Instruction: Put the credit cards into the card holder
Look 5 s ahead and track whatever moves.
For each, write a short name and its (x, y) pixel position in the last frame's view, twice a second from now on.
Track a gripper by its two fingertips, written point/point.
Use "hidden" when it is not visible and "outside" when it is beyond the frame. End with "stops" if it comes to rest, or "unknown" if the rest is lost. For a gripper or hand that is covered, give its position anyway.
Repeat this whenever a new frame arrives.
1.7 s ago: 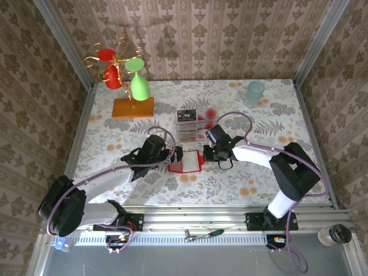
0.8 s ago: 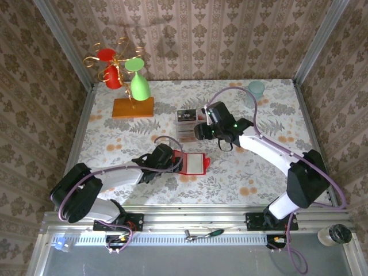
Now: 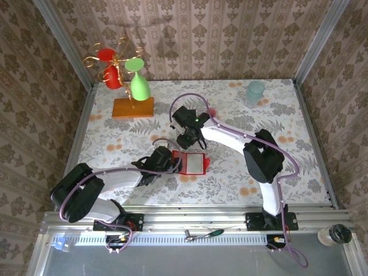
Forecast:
clear acrylic card stand: (197, 125) (197, 125) (199, 125) (204, 125) stops
red and white credit card: hidden hidden hidden hidden hidden hidden hidden hidden hidden (184, 149) (181, 156)
robot's right gripper: (184, 143)/(191, 135) (183, 140)/(190, 132) (187, 137)/(190, 134) (192, 134)/(192, 133) (194, 135)/(196, 133) (192, 133)/(195, 130) (192, 131)/(193, 131) (188, 125)/(189, 125) (194, 134)/(194, 134) (187, 146)/(187, 146) (186, 153)/(186, 153)

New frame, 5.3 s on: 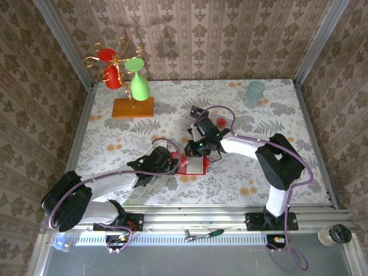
red and white credit card: (182, 158) (183, 157) (191, 153) (190, 153) (190, 155) (190, 157) (189, 160) (189, 163) stops
robot's right gripper: (186, 154)/(186, 154) (187, 152)/(187, 152) (197, 155)/(197, 155) (196, 154)/(196, 154) (194, 155)/(194, 155) (194, 157)/(194, 157) (194, 160)/(194, 160) (194, 163)/(194, 163) stops

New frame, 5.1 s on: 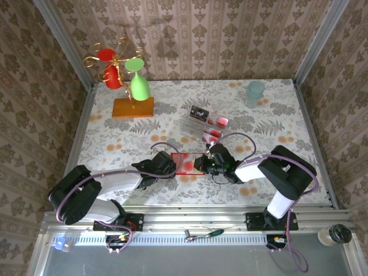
red and white credit card: (189, 163) (189, 163) (189, 163) (189, 163) (187, 163) (186, 163) (186, 163) (183, 163) (179, 163) stops
robot's right gripper: (194, 164)/(194, 164) (195, 165)/(195, 165) (195, 165)/(195, 165) (195, 165)/(195, 165) (193, 164)/(194, 165) (188, 163)/(193, 164) (190, 159)/(192, 159) (186, 163)/(187, 163) stops

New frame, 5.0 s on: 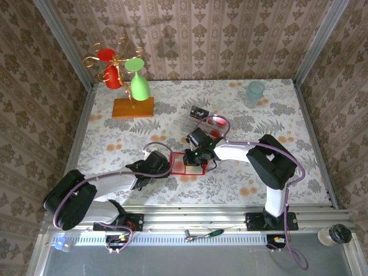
robot's left gripper: (144, 166)/(164, 166) (144, 166)/(164, 166) (138, 162)/(158, 160) (160, 151)/(180, 153) (168, 157)/(188, 160) (168, 158)/(188, 161) (168, 160)/(187, 163) stops
robot's right gripper: (185, 163)/(186, 163) (184, 163)/(184, 163) (197, 155)/(197, 155) (204, 153)/(205, 153) (201, 155)/(202, 155) (198, 156)/(198, 156) (196, 159)/(196, 159) (195, 159)/(195, 159) (193, 159)/(195, 159) (191, 157)/(199, 158) (188, 157)/(195, 158)

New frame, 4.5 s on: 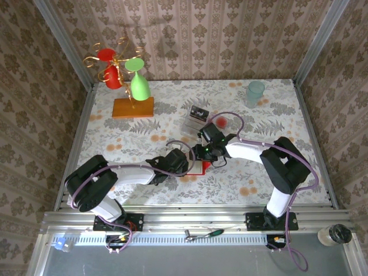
robot's left gripper: (169, 162)/(184, 165) (169, 162)/(185, 164) (157, 156)/(177, 158) (146, 158)/(166, 158) (147, 159)/(167, 159) (153, 157)/(173, 158) (156, 159)/(176, 160) (155, 157)/(175, 158) stops
robot's right gripper: (191, 157)/(199, 158) (188, 157)/(195, 158) (175, 153)/(183, 154) (169, 160)/(178, 161) (172, 155)/(180, 157) (184, 151)/(189, 152) (188, 124)/(196, 123) (187, 127)/(193, 123) (191, 127)/(195, 123) (193, 125)/(193, 125) (186, 120)/(186, 120)

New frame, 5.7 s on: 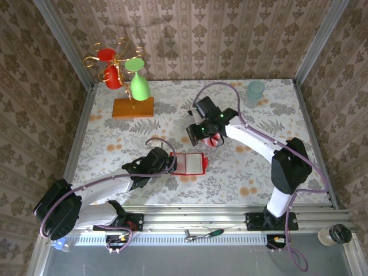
black VIP credit card: (191, 136) (182, 155) (181, 158) (184, 155) (190, 154) (195, 155) (192, 154) (190, 155) (189, 156) (188, 158) (188, 160)
robot's right gripper: (192, 134)/(193, 134) (184, 153)/(185, 153) (184, 156)/(184, 156) (184, 157)/(184, 157) (193, 146)/(193, 146) (198, 154)/(199, 154) (194, 153)/(194, 153) (192, 153)/(193, 154) (192, 154)/(192, 155) (190, 155)/(191, 155) (191, 159)/(191, 160)

